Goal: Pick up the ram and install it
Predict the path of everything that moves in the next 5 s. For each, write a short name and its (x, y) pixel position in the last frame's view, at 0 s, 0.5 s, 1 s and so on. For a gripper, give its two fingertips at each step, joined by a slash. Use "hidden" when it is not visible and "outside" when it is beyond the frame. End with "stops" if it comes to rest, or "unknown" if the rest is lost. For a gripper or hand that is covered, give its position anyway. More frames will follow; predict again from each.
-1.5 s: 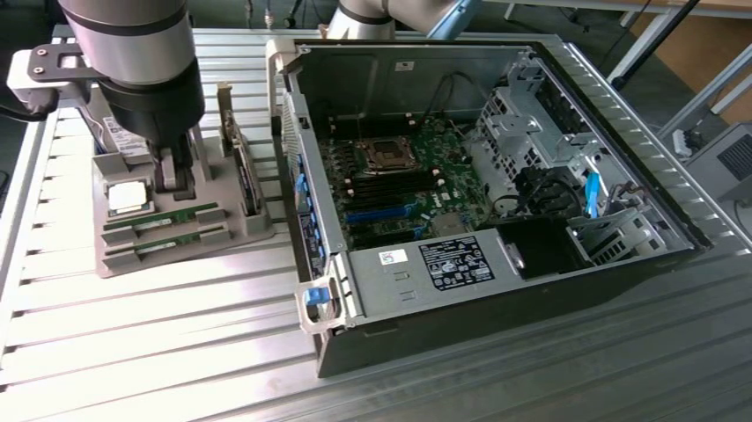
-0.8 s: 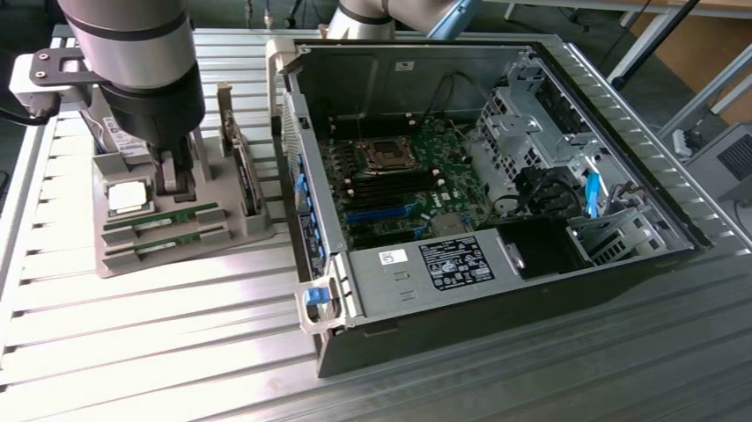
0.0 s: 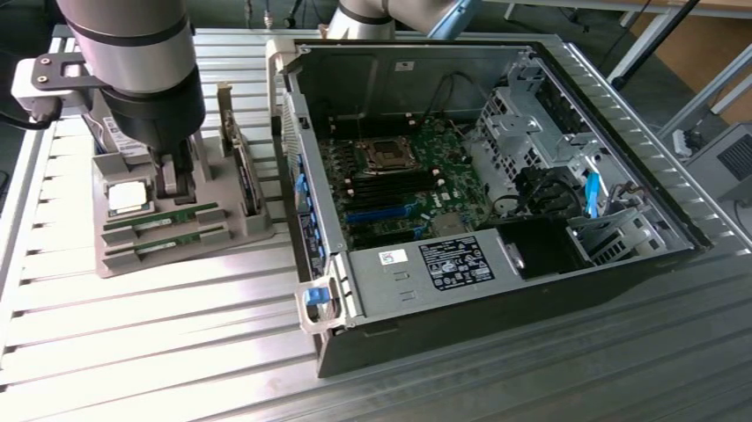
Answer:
robot gripper: (184, 203)/(182, 192) (180, 205)/(178, 194) (176, 207)/(174, 196) (172, 208)/(169, 198) (167, 210)/(165, 200) (165, 212)/(163, 201) (165, 214)/(162, 203) (164, 215)/(162, 205) stops

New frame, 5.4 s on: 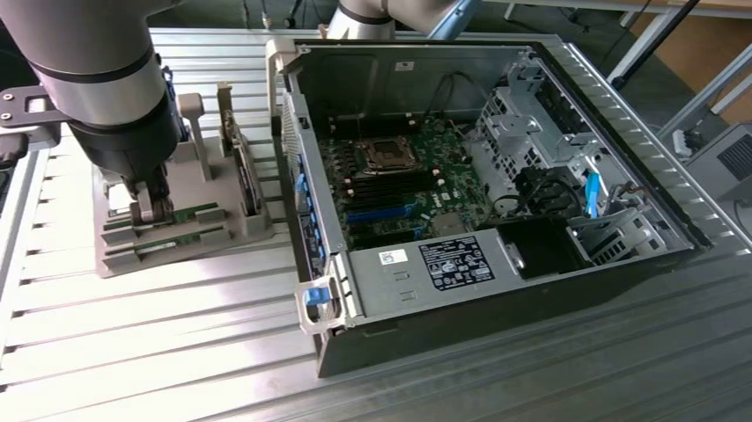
robot gripper: (162, 220)/(160, 210) (162, 222)/(160, 211) (162, 223)/(159, 213) (160, 225)/(158, 214) (159, 226)/(156, 216) (159, 228)/(156, 218) (159, 230)/(157, 220) stops

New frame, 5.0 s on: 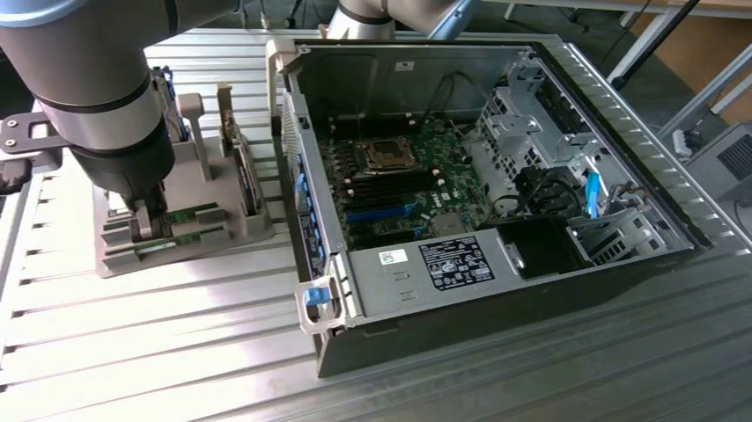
robot gripper: (161, 236)/(159, 225) (162, 238)/(160, 227) (163, 240)/(161, 230) (164, 243)/(162, 232) (166, 245)/(163, 234) stops

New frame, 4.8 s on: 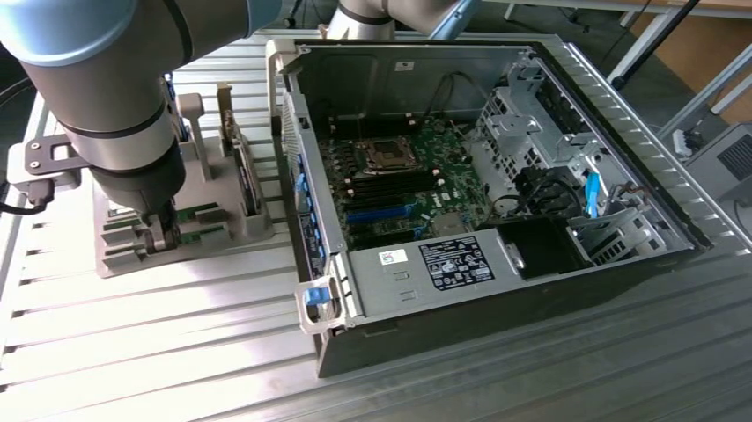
green RAM stick: (167, 244) (165, 240) (163, 237) (161, 232) (160, 230) (159, 227) (157, 225) (157, 224) (156, 222) (154, 219) (152, 216)
robot gripper: (169, 243)/(168, 238) (168, 239)/(166, 235) (166, 235)/(164, 231) (163, 231)/(162, 226) (162, 228)/(161, 224) (161, 226)/(160, 221) (160, 224)/(159, 219) (159, 222)/(158, 218) (158, 220)/(157, 216) (156, 218)/(155, 213) (155, 215)/(154, 210)

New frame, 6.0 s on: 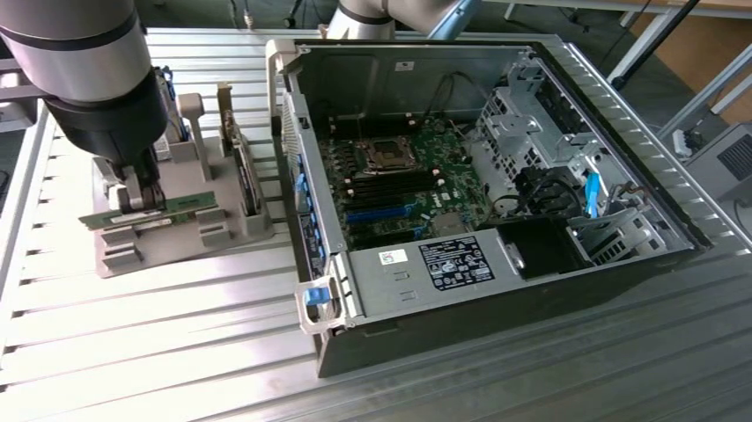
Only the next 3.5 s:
green RAM stick: (148, 211) (147, 208) (145, 206) (144, 203) (142, 201) (141, 198) (139, 195) (138, 193)
robot gripper: (152, 210)/(150, 205) (150, 207)/(149, 202) (148, 204)/(147, 199) (146, 201)/(145, 196) (145, 199)/(143, 194) (143, 196)/(142, 192) stops

